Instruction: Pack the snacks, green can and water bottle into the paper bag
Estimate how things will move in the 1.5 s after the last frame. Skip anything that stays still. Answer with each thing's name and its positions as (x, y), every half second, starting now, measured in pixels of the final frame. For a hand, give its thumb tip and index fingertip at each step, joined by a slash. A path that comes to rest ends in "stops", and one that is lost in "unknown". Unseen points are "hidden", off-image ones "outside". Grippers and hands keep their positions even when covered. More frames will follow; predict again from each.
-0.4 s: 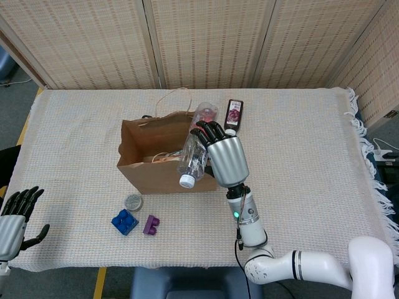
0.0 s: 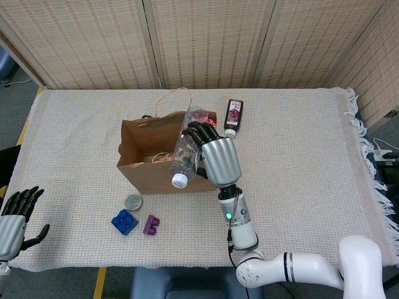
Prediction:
clear plastic water bottle: (188, 146) (180, 151) (178, 141) (155, 138)
right robot hand: (192, 168)/(183, 133) (185, 172)/(174, 131) (180, 165)/(183, 118) (182, 151)/(193, 101)

